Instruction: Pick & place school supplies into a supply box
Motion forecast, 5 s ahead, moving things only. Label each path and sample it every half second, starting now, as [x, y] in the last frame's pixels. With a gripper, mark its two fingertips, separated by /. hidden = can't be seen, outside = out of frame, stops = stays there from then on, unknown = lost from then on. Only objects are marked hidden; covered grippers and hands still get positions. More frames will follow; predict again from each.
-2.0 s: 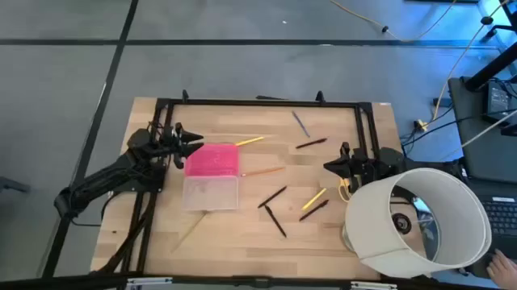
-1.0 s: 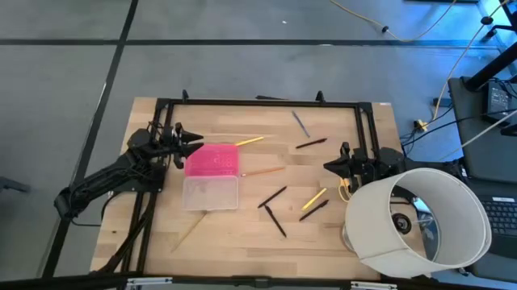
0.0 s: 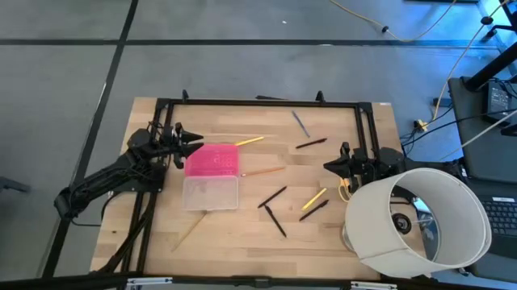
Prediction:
robot's left gripper: [204, 138]/[204, 144] [204, 138]/[204, 144] [204, 138]/[204, 144] [204, 138]/[204, 144] [204, 138]/[204, 144] [204, 138]/[204, 144] [199, 129]/[200, 134] [209, 153]/[208, 160] [219, 193]/[220, 200] [208, 230]/[212, 235] [194, 230]/[199, 235]
robot's right gripper: [324, 167]/[324, 165] [325, 161]/[325, 160] [327, 151]/[327, 150] [330, 140]/[331, 139] [331, 139]/[331, 138] [331, 138]/[332, 137] stops

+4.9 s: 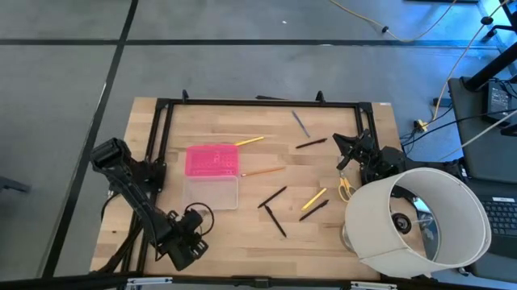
robot's left gripper: [193, 230]/[198, 236] [192, 232]/[199, 235] [192, 221]/[198, 225] [193, 219]/[199, 223] [192, 223]/[198, 227] [192, 226]/[194, 228] [197, 227]/[197, 227] [201, 230]/[201, 230] [206, 233]/[206, 234] [219, 214]/[219, 214] [219, 190]/[219, 190]

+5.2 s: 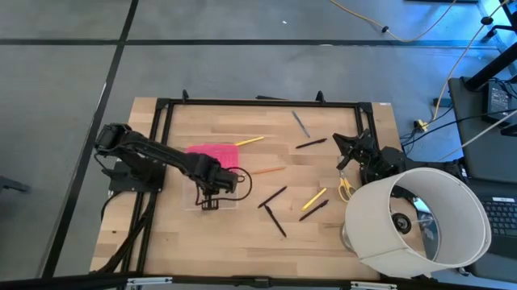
robot's left gripper: [215, 189]/[215, 190] [217, 190]/[217, 190] [217, 190]/[217, 190] [216, 187]/[217, 189] [221, 183]/[222, 187] [246, 149]/[249, 155] [247, 136]/[250, 142] [246, 138]/[248, 144] [245, 144]/[246, 147] [247, 144]/[247, 145] [254, 128]/[255, 129]

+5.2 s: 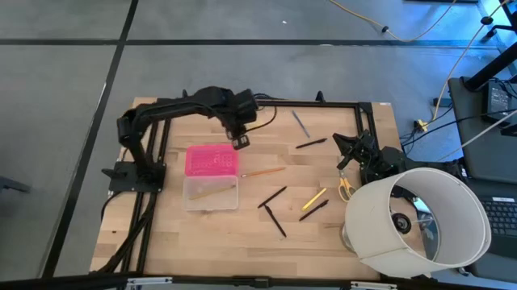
robot's left gripper: [241, 133]/[242, 134] [216, 167]/[216, 168] [210, 190]/[210, 191] [206, 188]/[206, 189] [206, 189]/[207, 192] [217, 185]/[219, 190] [252, 165]/[253, 172] [258, 166]/[259, 173] [258, 166]/[259, 175] [251, 165]/[252, 173] [244, 169]/[245, 176]

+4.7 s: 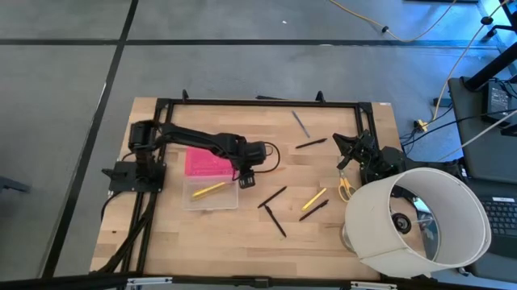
orange pencil: [263, 172] [263, 172] [263, 172] [263, 172] [263, 172] [263, 172] [263, 172] [241, 176] [211, 186] [203, 192] [206, 198]
robot's left gripper: [249, 168]/[250, 175] [244, 171]/[245, 177] [244, 170]/[245, 177] [247, 172]/[248, 178] [246, 175]/[246, 178] [249, 175]/[249, 176] [246, 173]/[246, 174] [227, 177]/[227, 178] [202, 190]/[202, 190] [196, 196]/[196, 197] [196, 194]/[196, 198]

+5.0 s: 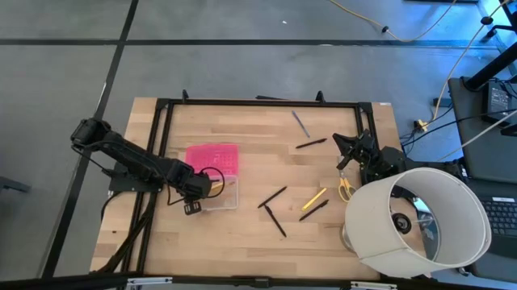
robot's left gripper: [196, 194]/[196, 198] [218, 194]/[219, 199] [250, 186]/[250, 191] [269, 193]/[268, 198] [280, 190]/[280, 195] [280, 185]/[281, 195] [277, 178]/[280, 187] [273, 176]/[277, 184] [275, 175]/[279, 183] [275, 175]/[279, 183] [275, 182]/[279, 191]
robot's right gripper: [333, 135]/[334, 134] [333, 135]/[334, 134] [333, 135]/[334, 134] [333, 135]/[334, 134] [333, 135]/[334, 134] [333, 135]/[334, 134] [327, 146]/[327, 145] [325, 154]/[325, 153] [323, 168]/[323, 166] stops

